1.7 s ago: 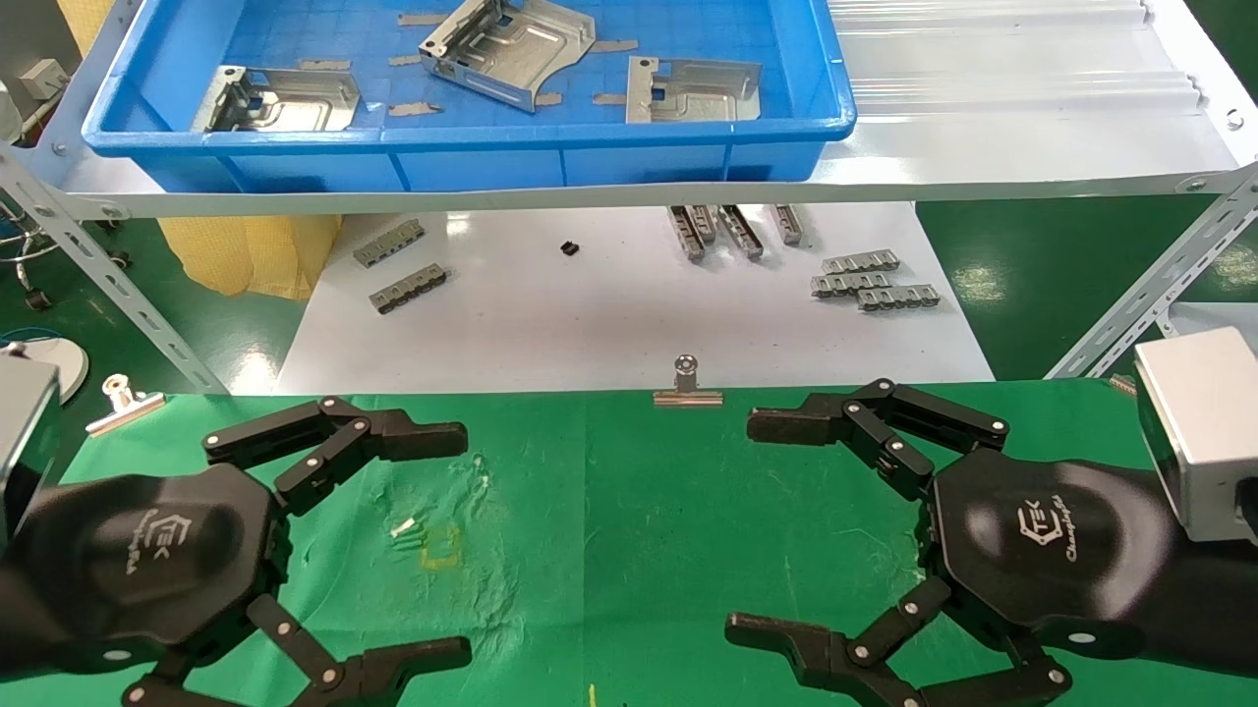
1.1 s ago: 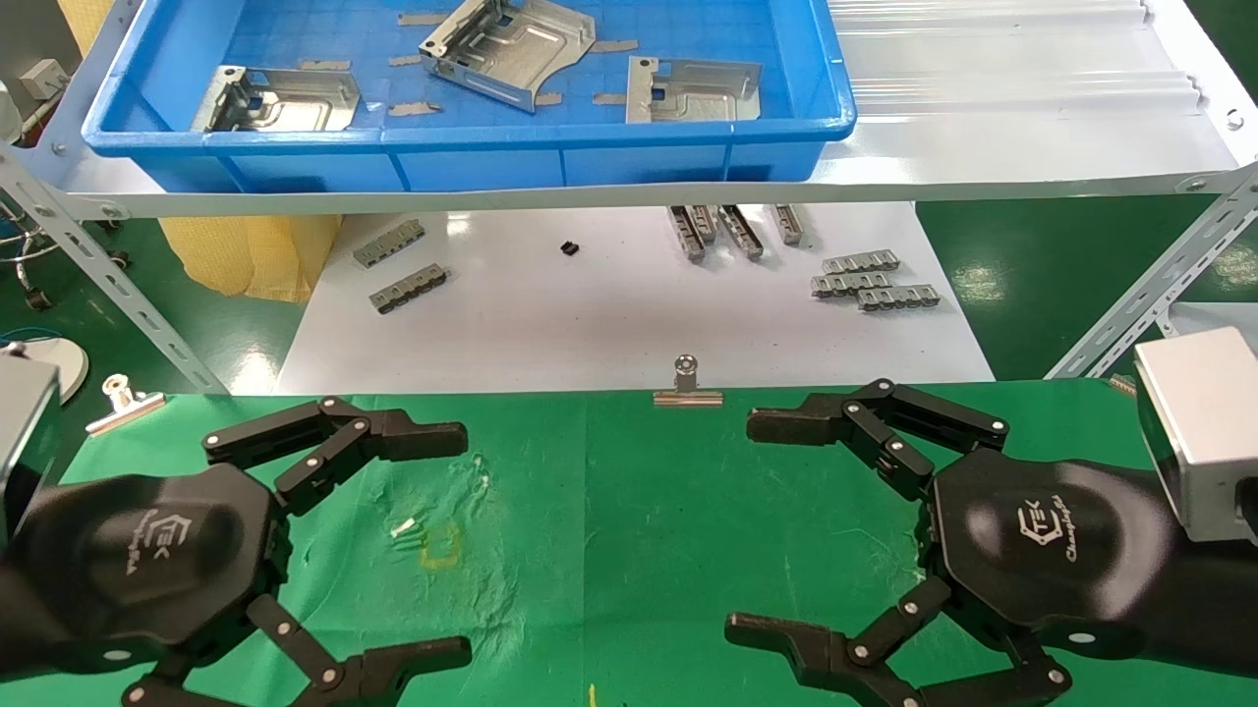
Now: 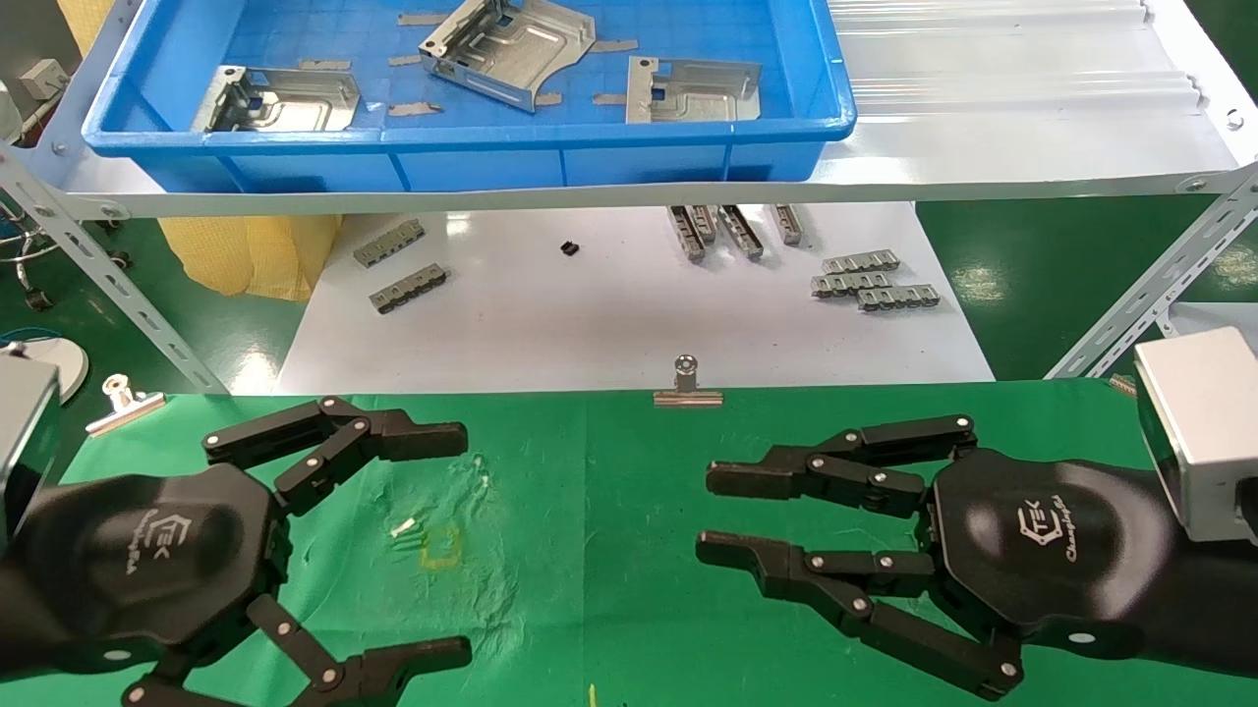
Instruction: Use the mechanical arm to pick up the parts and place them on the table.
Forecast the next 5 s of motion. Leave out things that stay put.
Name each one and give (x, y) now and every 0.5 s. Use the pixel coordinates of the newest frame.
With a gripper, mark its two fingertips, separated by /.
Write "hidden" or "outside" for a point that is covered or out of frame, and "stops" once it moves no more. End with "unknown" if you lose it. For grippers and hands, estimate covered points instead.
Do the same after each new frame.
silver stamped metal bracket: (509, 47) (509, 47) (509, 47) (509, 47) (509, 47) (509, 47) (509, 47) (510, 47) (517, 37) (515, 14) (504, 52)
robot's left gripper: (462, 629)/(461, 456) (462, 629)/(461, 456) (462, 629)/(461, 456) (471, 574)/(463, 411) (524, 194)/(478, 99) (521, 22)/outside (514, 30)/outside (505, 35)/(452, 2) (493, 4)/outside outside outside
robot's right gripper: (776, 545)/(778, 481) (771, 519)/(772, 503) (771, 515)/(772, 507) (771, 515)/(772, 507) (771, 516)/(772, 505) (774, 538)/(776, 486) (788, 576)/(791, 458) (802, 598)/(804, 445) stops

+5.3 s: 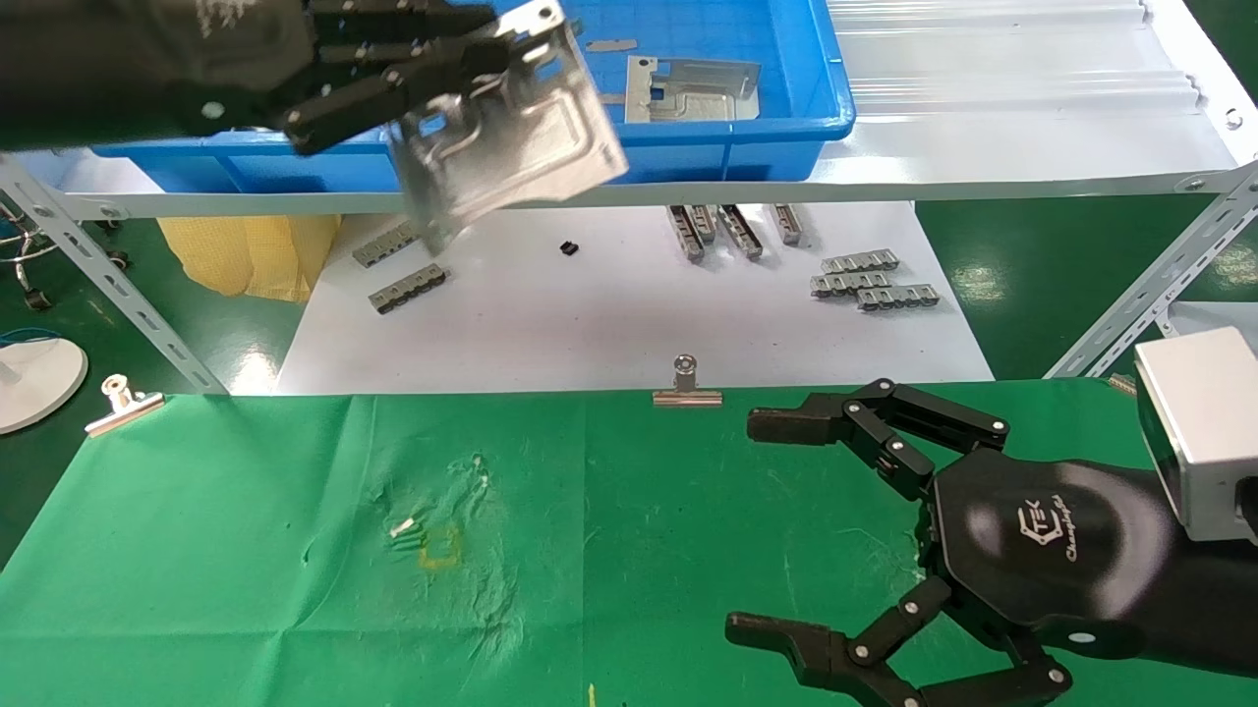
silver stamped metal bracket: (507, 128) (450, 299) (433, 403) (443, 462) (454, 520) (448, 520) stops
robot's left gripper: (487, 42)/(481, 25) (436, 241)/(433, 224) (465, 384)/(464, 369) (495, 455)/(497, 441) (489, 479)/(490, 466) (466, 472)/(467, 458) (490, 478)/(488, 443) (492, 492)/(484, 422) (496, 489)/(481, 399) (493, 485)/(474, 384) (480, 510)/(463, 390)

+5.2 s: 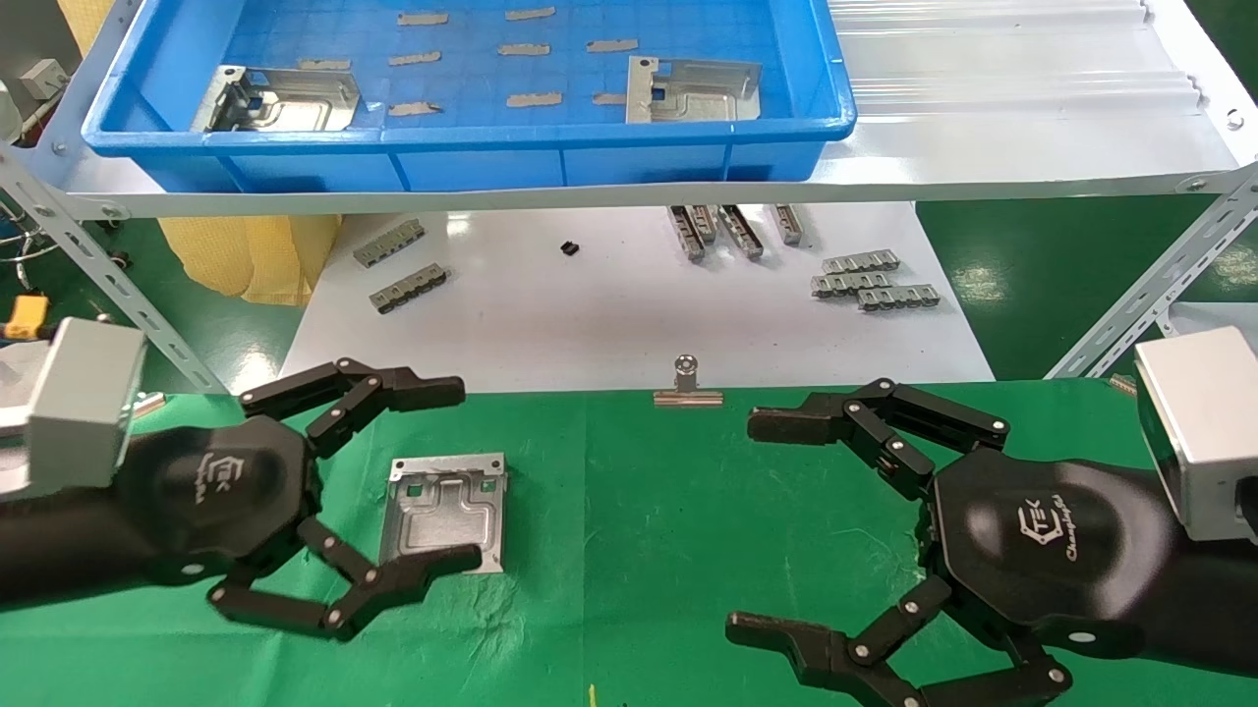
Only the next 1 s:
robot's left gripper: (474, 537)/(460, 403) (462, 640)/(461, 462) (461, 641)/(461, 462)

